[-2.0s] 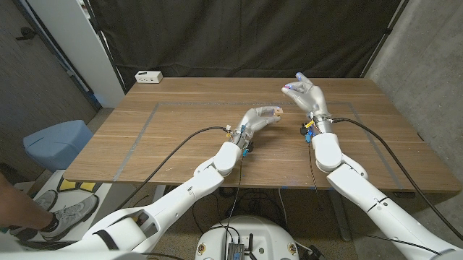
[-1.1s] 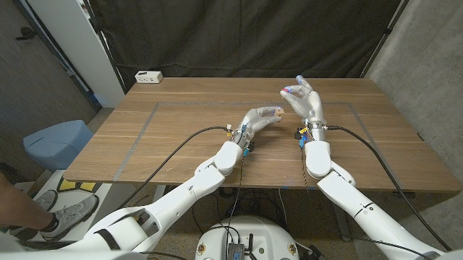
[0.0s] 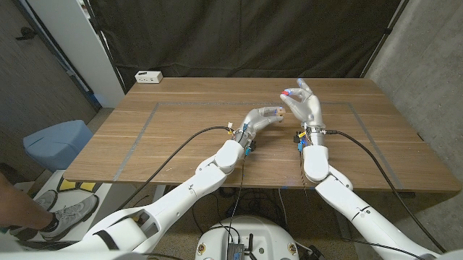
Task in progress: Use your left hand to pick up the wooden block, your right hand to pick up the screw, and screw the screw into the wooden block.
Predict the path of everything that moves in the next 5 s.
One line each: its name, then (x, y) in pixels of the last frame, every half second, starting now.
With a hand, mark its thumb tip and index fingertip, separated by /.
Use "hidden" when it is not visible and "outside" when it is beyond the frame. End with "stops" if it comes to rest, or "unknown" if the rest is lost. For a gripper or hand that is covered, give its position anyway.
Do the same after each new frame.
red screw: (285, 93) (286, 95) (284, 97) (284, 99) (284, 100) (284, 101) stops
right robot hand: (281, 96)/(286, 91) (282, 98)/(287, 93) (281, 100)/(285, 95) (280, 101)/(285, 96) (280, 103)/(284, 98) (280, 104)/(284, 99) stops

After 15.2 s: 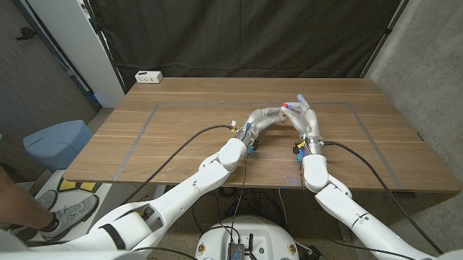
right robot hand: (282, 108)/(287, 104) (282, 108)/(288, 102) (282, 108)/(288, 101) (283, 107)/(289, 99) (283, 106)/(290, 98) (284, 104)/(290, 96) (284, 103)/(291, 94) stops

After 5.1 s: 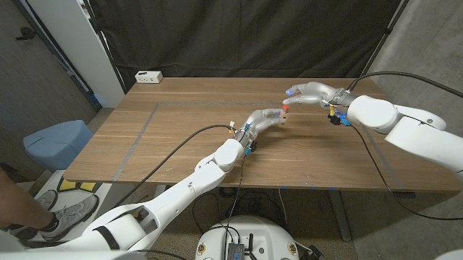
right robot hand: (284, 102)/(287, 92) (286, 105)/(287, 92) (289, 107)/(286, 92) (289, 109)/(284, 94) (290, 110)/(282, 96) (290, 111)/(282, 99) (292, 112)/(283, 100) (292, 112)/(284, 102) (292, 113)/(284, 103) stops

